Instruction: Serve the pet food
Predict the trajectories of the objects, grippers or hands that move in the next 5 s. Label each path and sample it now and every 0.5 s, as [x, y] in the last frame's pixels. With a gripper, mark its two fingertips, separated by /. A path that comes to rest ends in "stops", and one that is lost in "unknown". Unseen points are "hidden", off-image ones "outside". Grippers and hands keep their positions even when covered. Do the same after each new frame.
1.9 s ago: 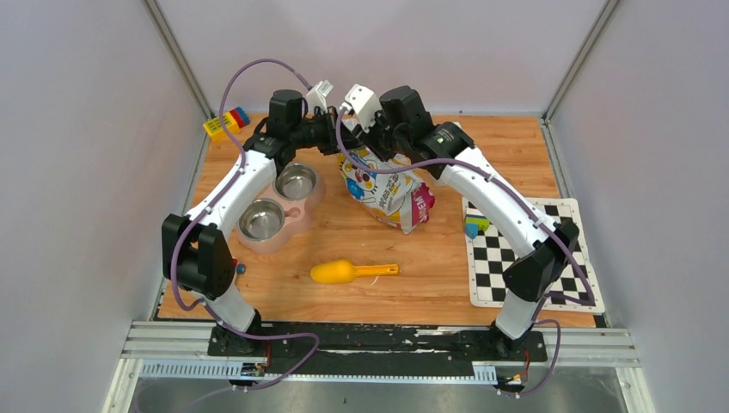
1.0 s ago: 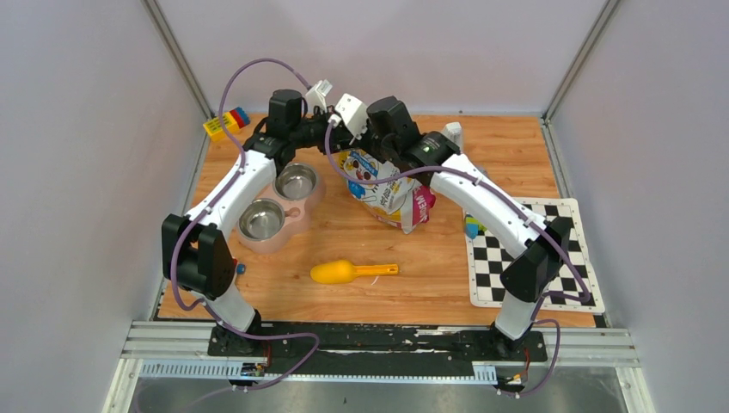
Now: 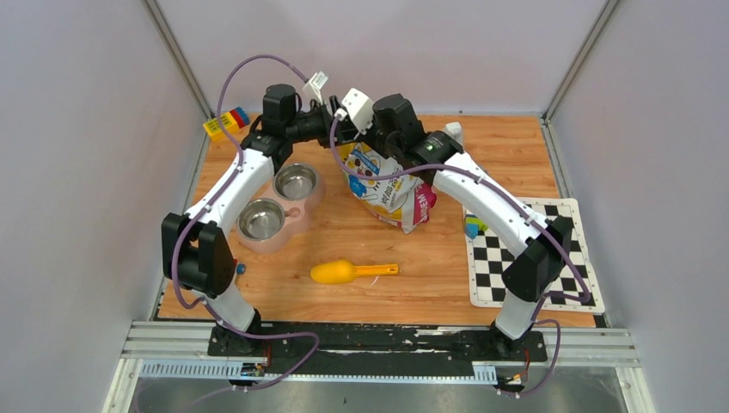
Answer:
robot's left gripper: [362, 138]/[371, 135] [367, 143]/[372, 140] [368, 140]/[372, 138] [371, 135]/[371, 135] [371, 135]/[371, 135] [363, 141]/[363, 141] [356, 145]/[356, 145] [351, 146]/[351, 146] [335, 118]/[354, 123] [335, 127]/[342, 154] [350, 148]/[348, 182]
robot's right gripper: [377, 135]/[378, 134] [376, 136]/[376, 136] [374, 138]/[375, 138] [376, 140]/[380, 136] [380, 134]/[381, 134] [381, 130]/[382, 129] [392, 116]/[393, 116] [392, 116]/[392, 115] [387, 119]/[387, 118] stops

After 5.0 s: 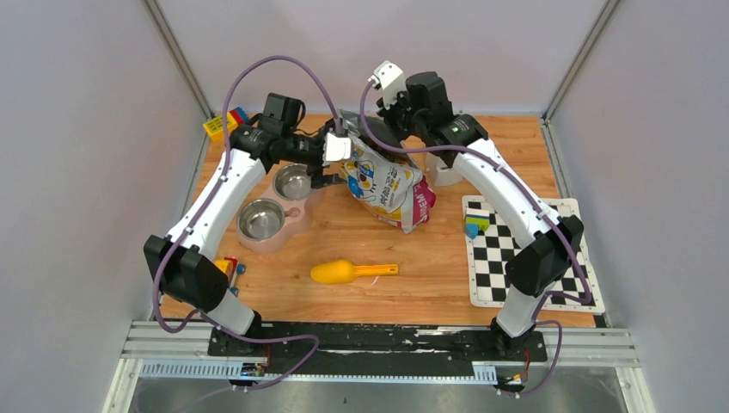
printed pet food bag: [386, 176] [386, 176] [386, 176] [386, 177] [385, 179] [383, 182] [383, 183] [384, 181] [391, 173] [395, 169] [398, 166]
robot's left gripper: [351, 148]/[349, 182] [366, 146]/[362, 178] [372, 141]/[370, 163] [374, 146]/[374, 146] [362, 162]/[362, 162] [359, 167]/[359, 167] [359, 167]/[359, 167] [358, 170]/[358, 170] [364, 159]/[364, 159] [376, 137]/[376, 137] [364, 159]/[364, 159]
robot's right gripper: [386, 121]/[387, 120] [384, 124]/[385, 124] [384, 127]/[385, 126] [386, 127]/[387, 126] [396, 106]/[398, 105] [381, 140]/[393, 129] [371, 147]/[384, 134] [387, 143]/[399, 131] [408, 122]/[408, 122] [420, 109]/[421, 109] [405, 124]/[406, 124]

